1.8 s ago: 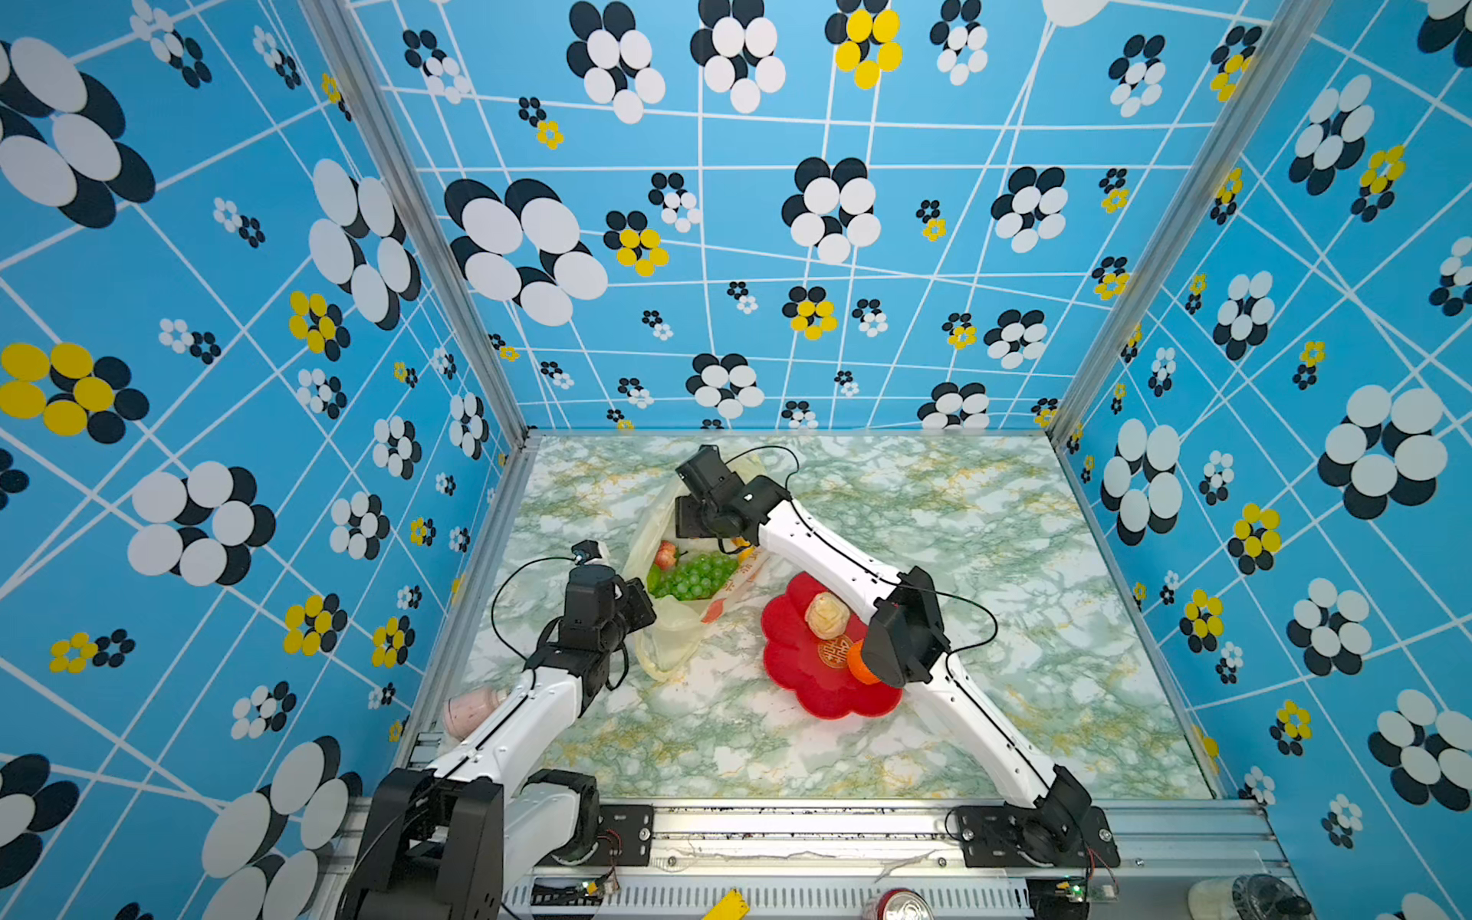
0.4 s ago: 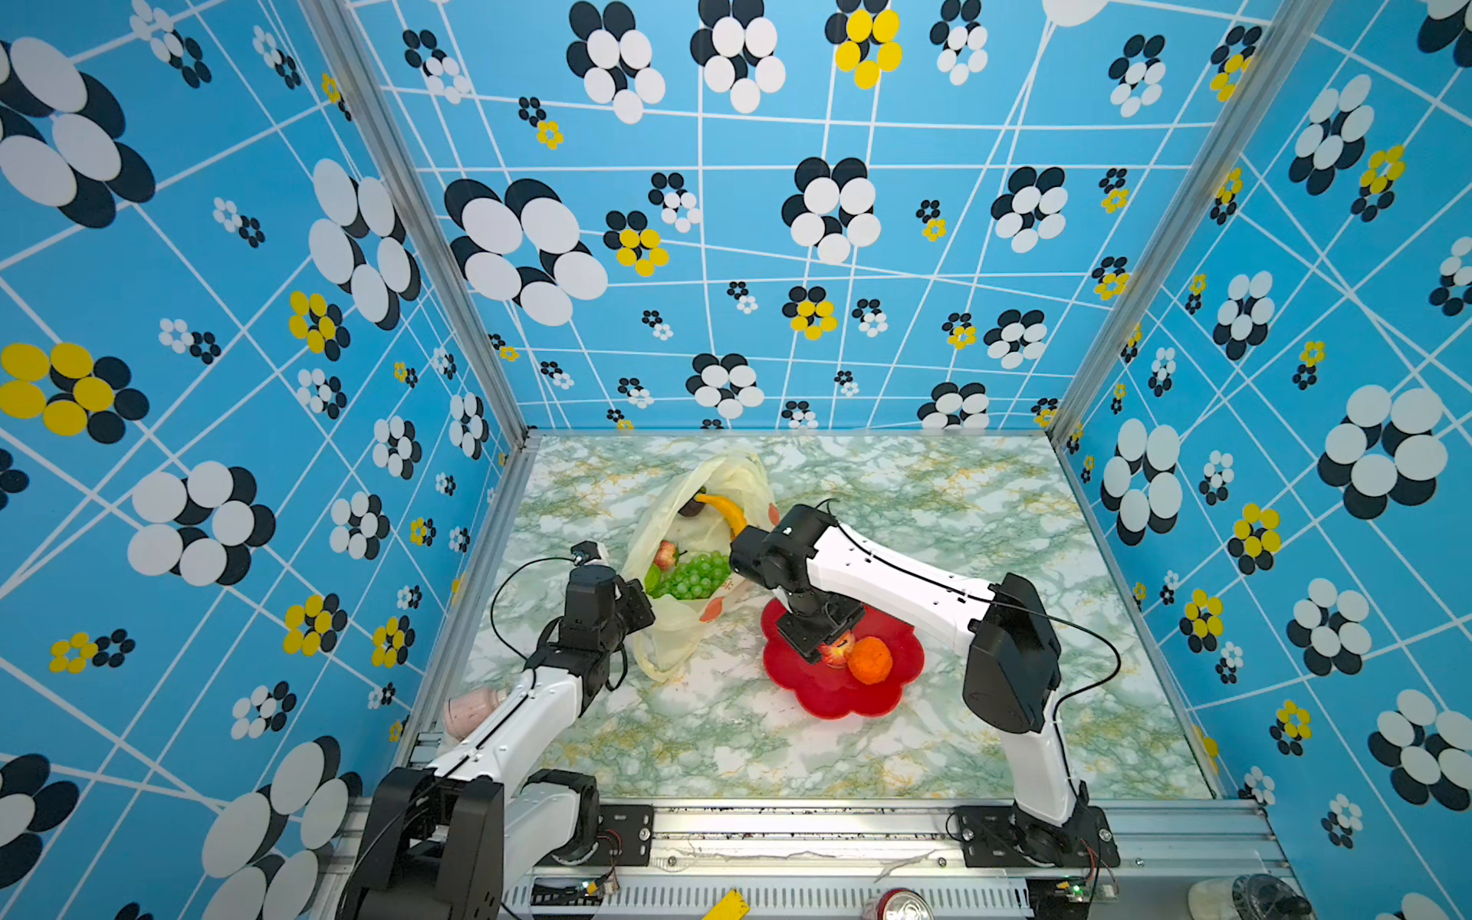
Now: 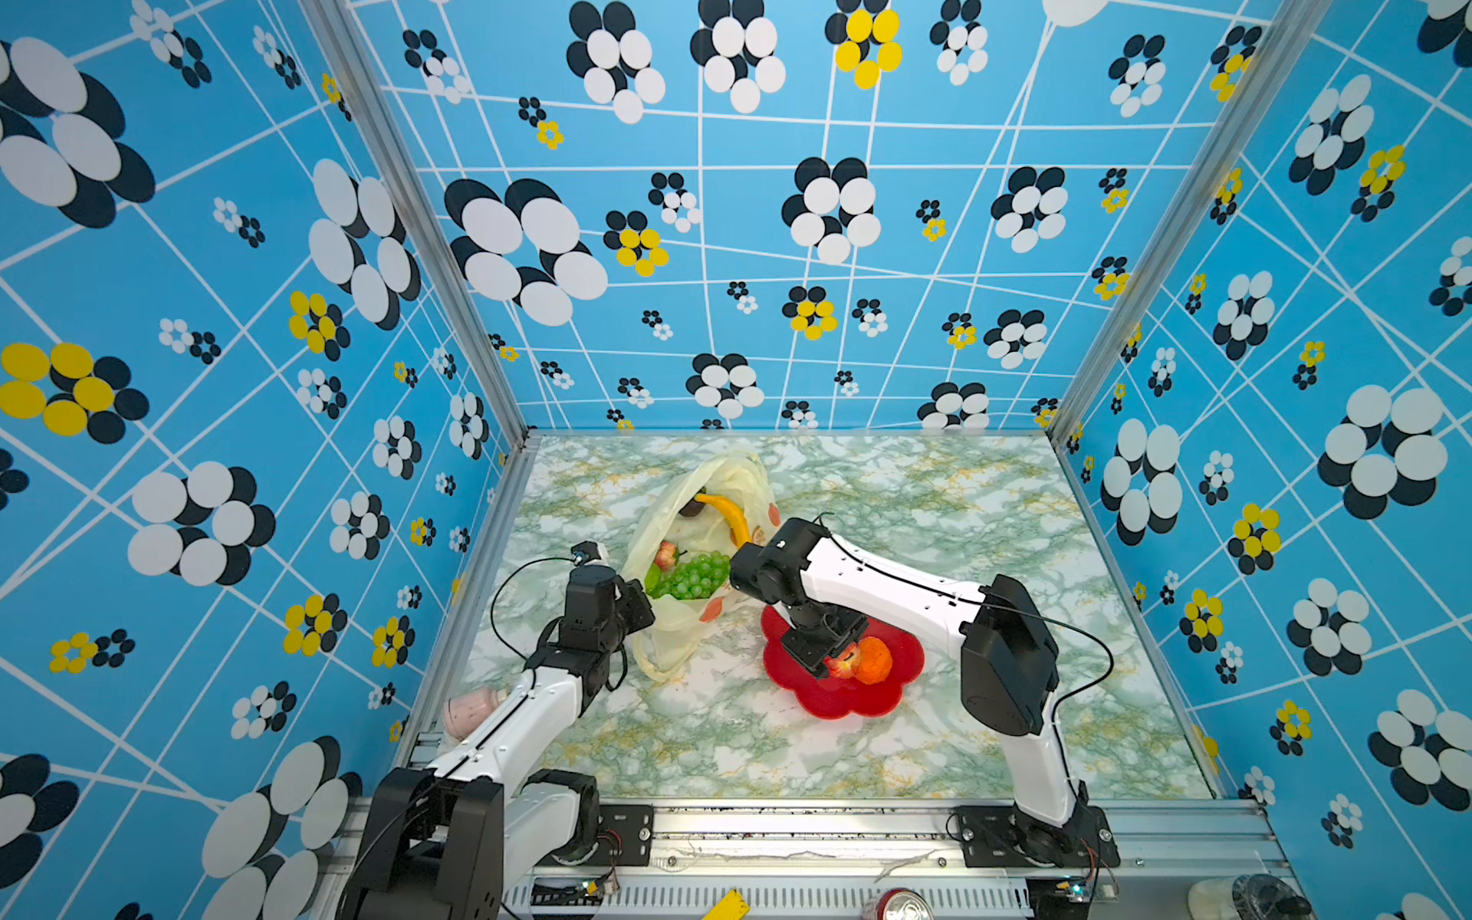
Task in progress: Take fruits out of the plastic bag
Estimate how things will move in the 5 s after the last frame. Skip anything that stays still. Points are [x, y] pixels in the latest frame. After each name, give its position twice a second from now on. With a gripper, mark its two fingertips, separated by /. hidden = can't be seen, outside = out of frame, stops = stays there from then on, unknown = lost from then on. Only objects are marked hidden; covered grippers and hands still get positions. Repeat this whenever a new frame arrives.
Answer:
large red strawberry: [839, 658] [842, 669] [839, 678] hidden hidden hidden [807, 651] stops
right gripper: [823, 672]/[856, 644] [826, 683]/[856, 655] [821, 692]/[849, 662] [817, 698]/[842, 664] [815, 691]/[843, 659] [802, 671]/[826, 644] [765, 627]/[756, 593] [692, 565]/[691, 534] [666, 551]/[668, 521] [669, 534]/[674, 504] [666, 535]/[672, 505]

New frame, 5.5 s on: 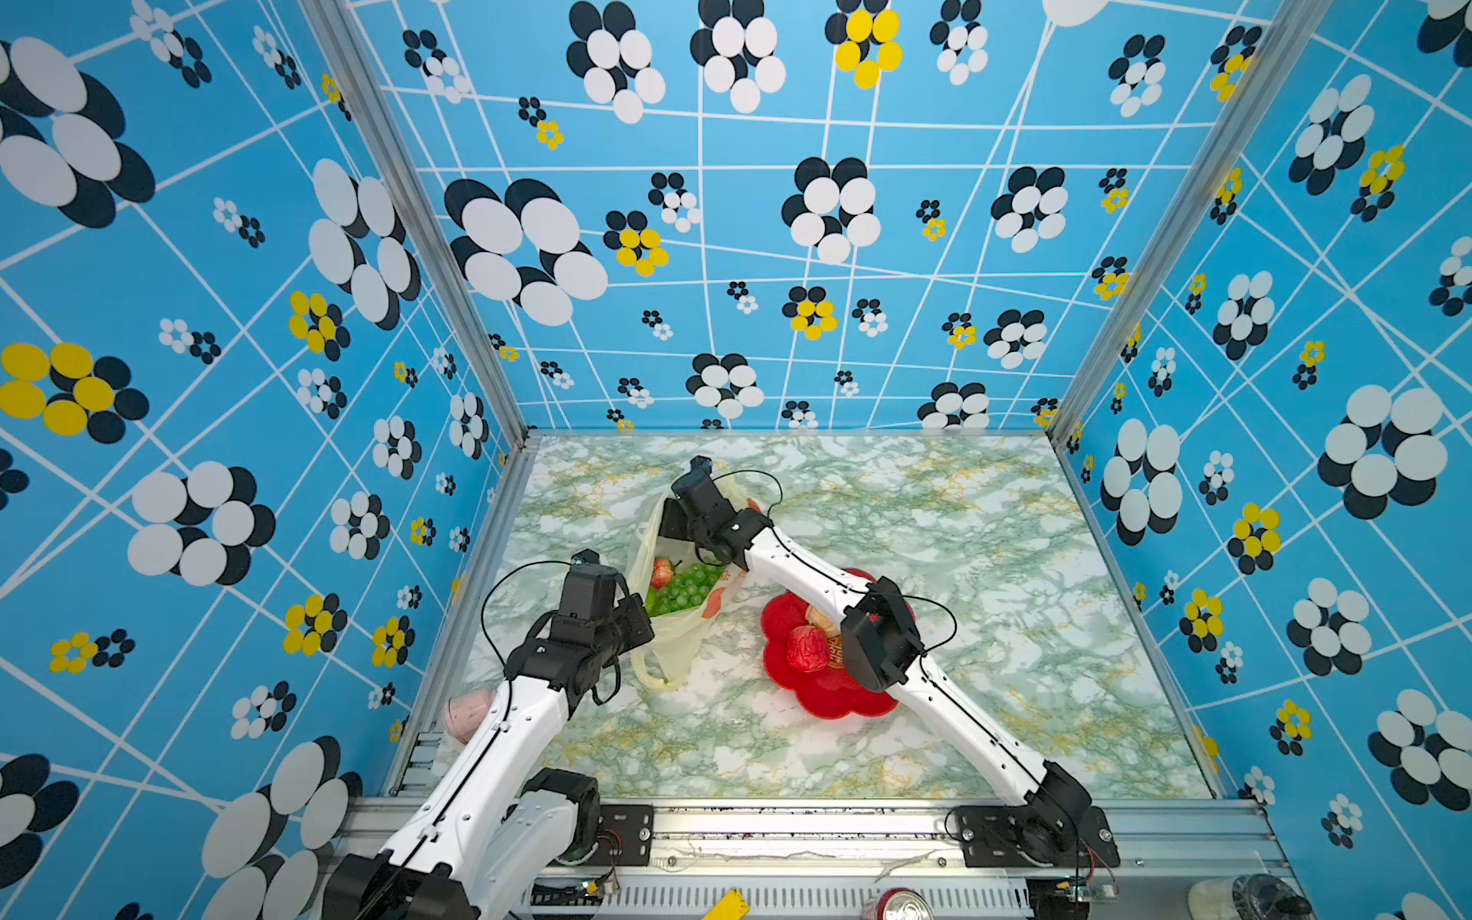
translucent yellow plastic bag: [685, 586] [678, 593] [672, 600] [665, 607] [665, 610] [665, 614] [665, 622] [664, 617] [662, 611] [669, 601] [678, 591]
small red and yellow fruit: [660, 573] [654, 580] [648, 586] [642, 593] [643, 597] [644, 607] [641, 611] [639, 615] [637, 612] [642, 599] [649, 585]
green grape bunch: [683, 589] [680, 595] [677, 601] [674, 607] [675, 609] [678, 614] [672, 621] [669, 626] [671, 621] [675, 613] [678, 605]
left gripper: [642, 616]/[646, 621] [642, 596]/[646, 600] [642, 575]/[646, 580] [642, 554]/[646, 559] [637, 562]/[642, 567] [637, 582]/[642, 586] [627, 612]/[632, 616] [621, 626]/[626, 630] [612, 616]/[616, 620] [617, 592]/[622, 596] [624, 570]/[629, 574]
right gripper: [662, 536]/[669, 506] [655, 541]/[661, 511] [649, 547]/[652, 517] [642, 552]/[644, 522] [640, 550]/[642, 521] [633, 559]/[635, 529] [622, 578]/[630, 548] [619, 584]/[629, 554] [624, 584]/[626, 554] [672, 582]/[678, 557] [726, 579]/[745, 561]

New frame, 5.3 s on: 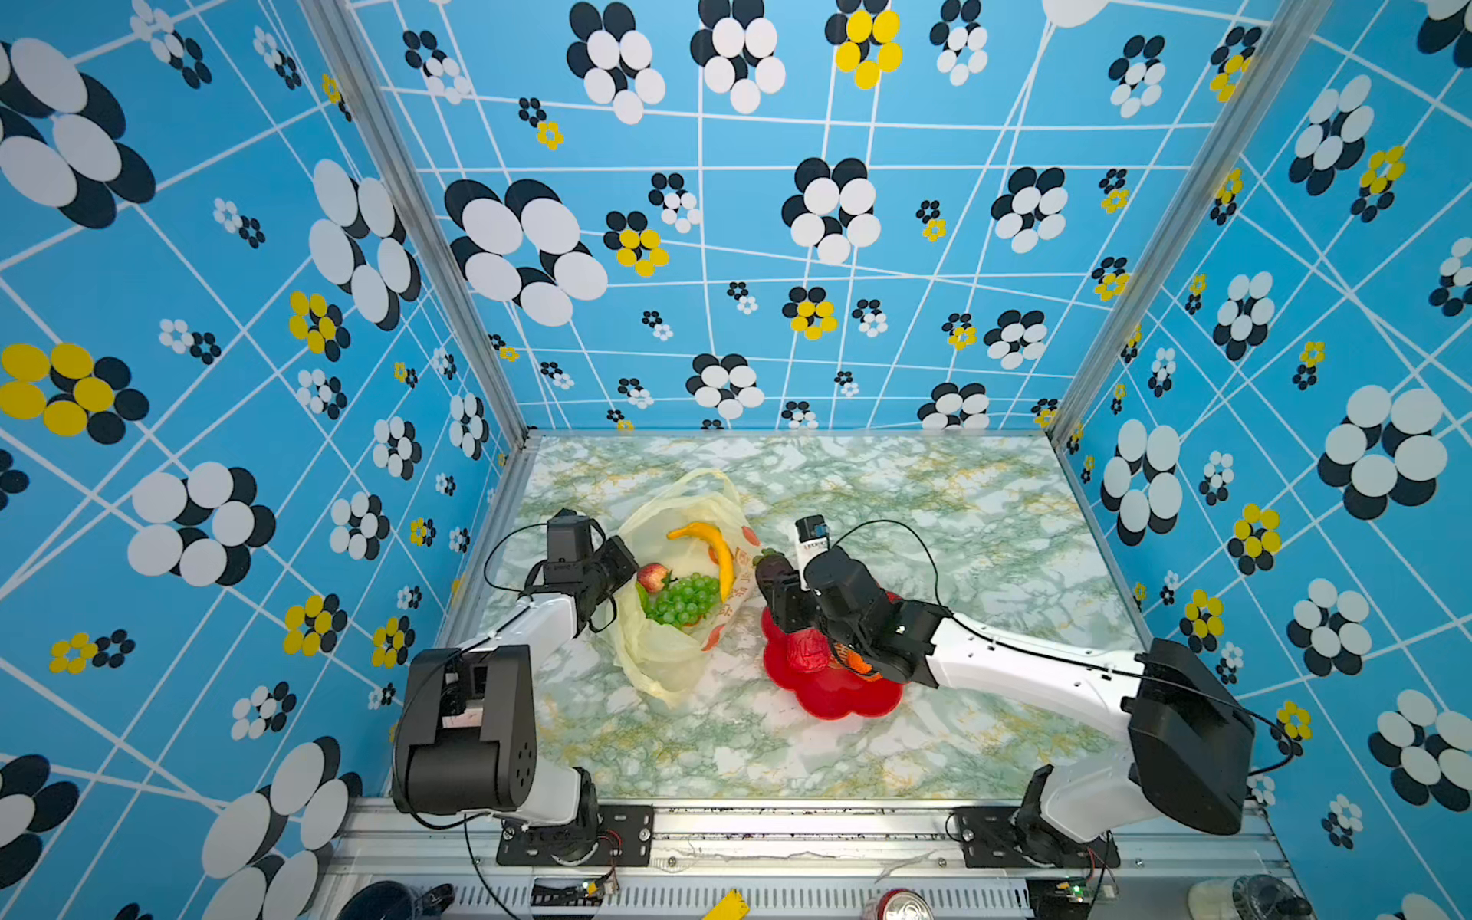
dark mangosteen: [770, 568] [813, 628] hidden hidden hidden hidden [833, 678] stops
left gripper: [628, 557]/[633, 561] [628, 557]/[633, 561] [633, 551]/[637, 555] [638, 543]/[643, 548] [644, 536]/[649, 540] [645, 529]/[650, 533] [637, 551]/[641, 555] [612, 603]/[616, 607] [605, 593]/[610, 598] stops
right gripper: [759, 577]/[784, 563] [799, 633]/[828, 623] [809, 652]/[840, 643] [810, 662]/[843, 653] [812, 672]/[846, 662] [759, 639]/[770, 615] [708, 609]/[704, 577] [660, 586]/[658, 552] [628, 596]/[628, 563] [616, 589]/[621, 559] [613, 589]/[615, 559]

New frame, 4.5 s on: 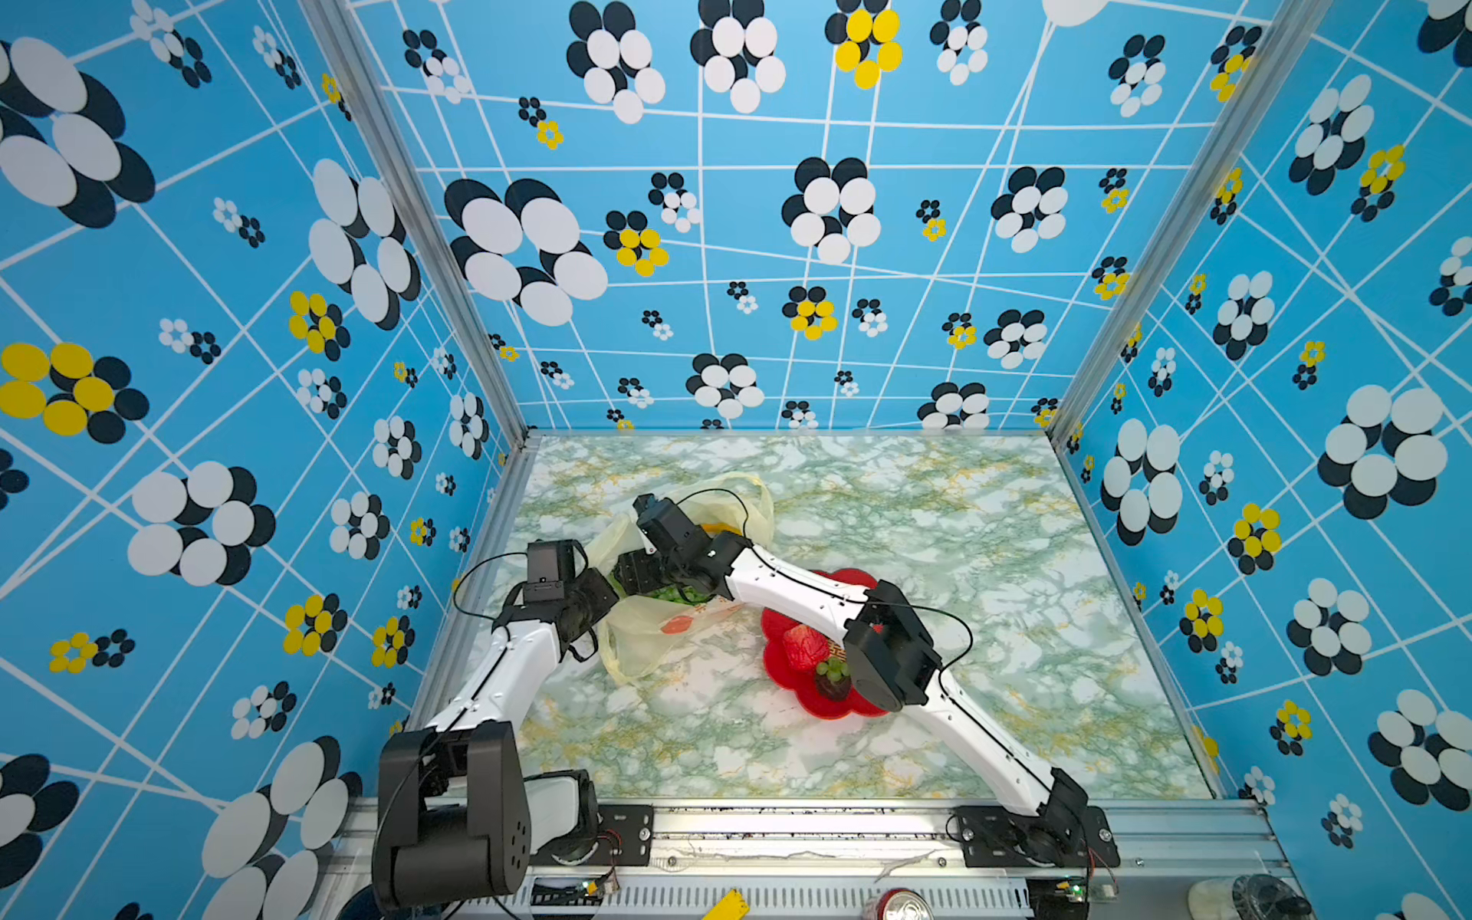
round green fruit: hidden hidden [644, 573] [656, 572] [674, 568] [715, 561] [838, 588] [876, 603] [877, 607] [873, 615] [871, 617]
green grape bunch: [672, 589] [672, 589] [682, 589] [689, 586] [693, 586] [697, 586] stops
right gripper: [616, 589]/[621, 559] [613, 589]/[615, 559] [628, 589]/[626, 559] [645, 588]/[642, 558] [665, 586]/[661, 554] [713, 582]/[706, 547] [824, 593]/[848, 576] [858, 602]/[894, 596] stops

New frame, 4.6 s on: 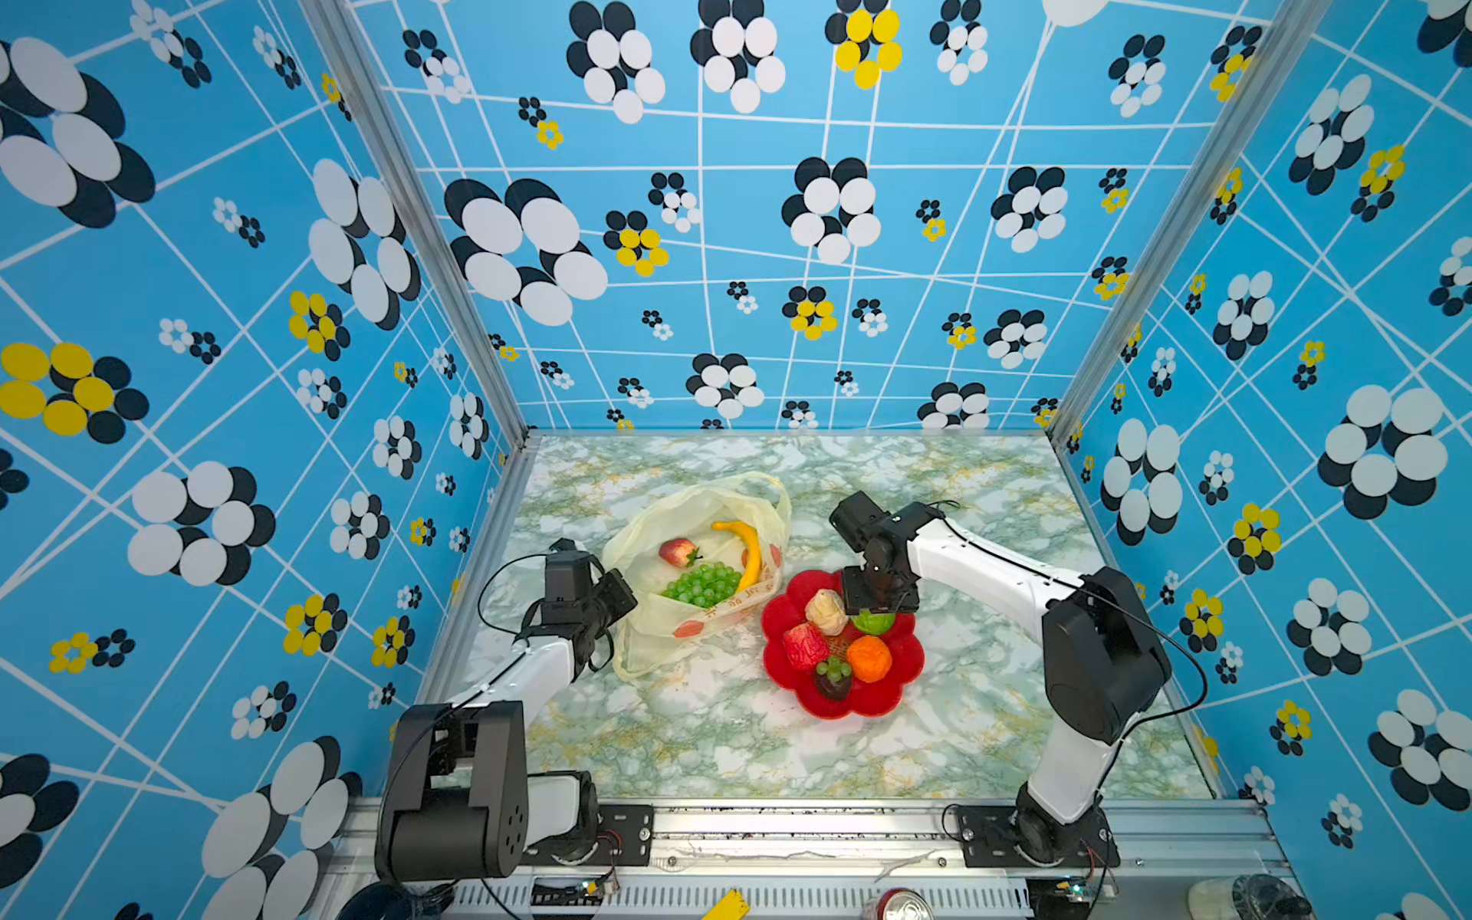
left gripper: [626, 591]/[630, 596] [637, 591]/[642, 596] [649, 591]/[653, 596] stops
right gripper: [851, 612]/[892, 609] [851, 607]/[895, 605] [851, 603]/[897, 600] [780, 554]/[777, 513] [702, 554]/[699, 517] [687, 555]/[685, 520] [684, 557]/[684, 523] [688, 559]/[686, 529] [691, 555]/[691, 528] [706, 546]/[703, 520] [750, 573]/[757, 554]

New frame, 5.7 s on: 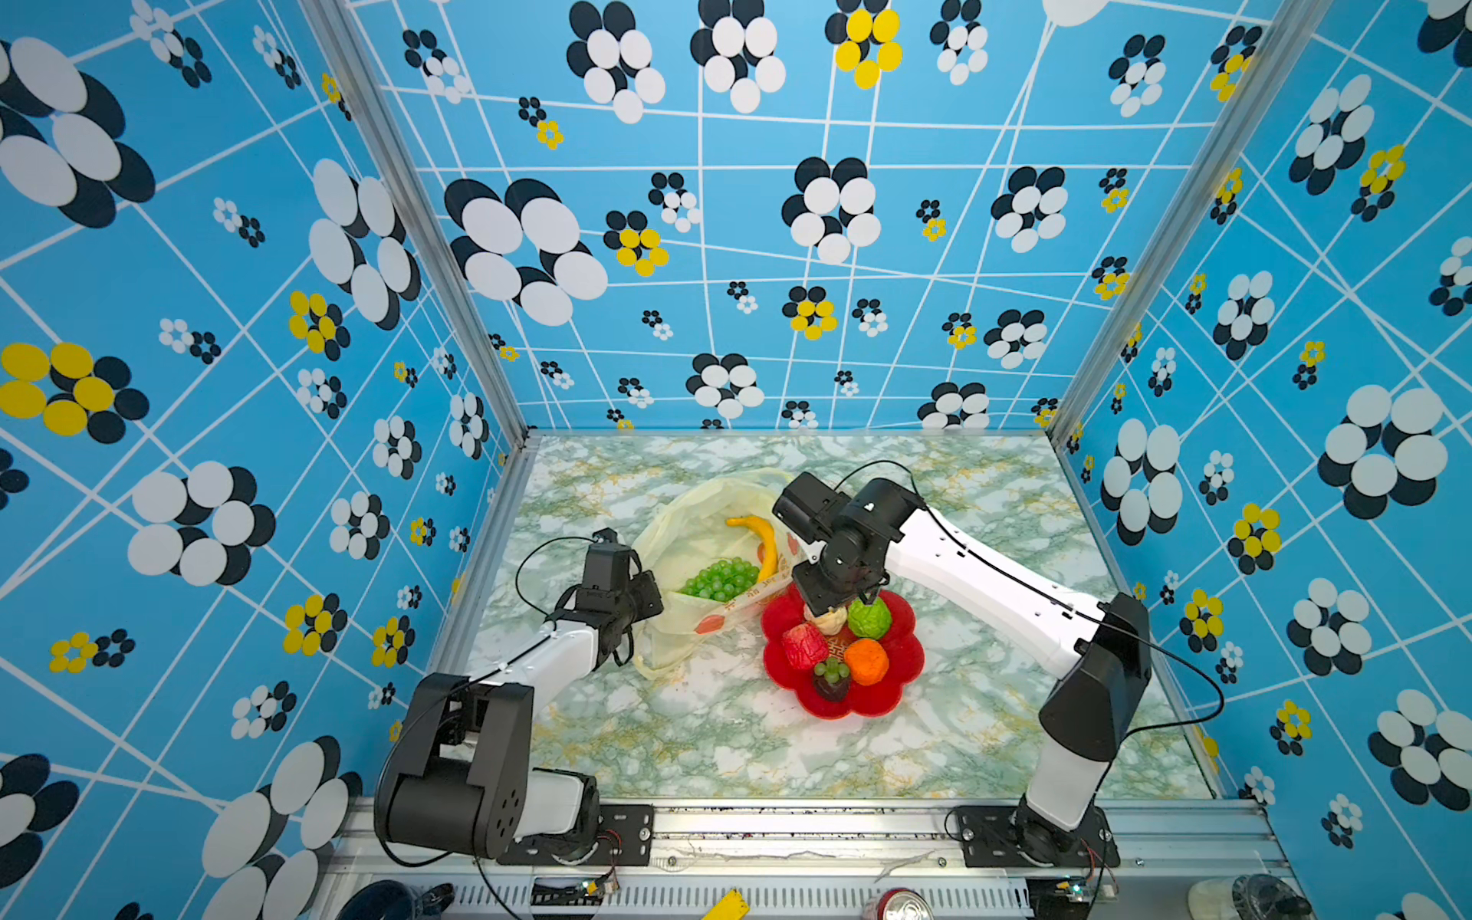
right gripper: [812, 612]/[833, 603] [833, 632]/[853, 620] [840, 630]/[862, 618] [834, 637]/[858, 625] [827, 632]/[859, 619] [761, 571]/[801, 558] [748, 554]/[788, 541] [751, 553]/[788, 541] [754, 554]/[785, 543] [750, 552]/[775, 543] [729, 554]/[750, 545]

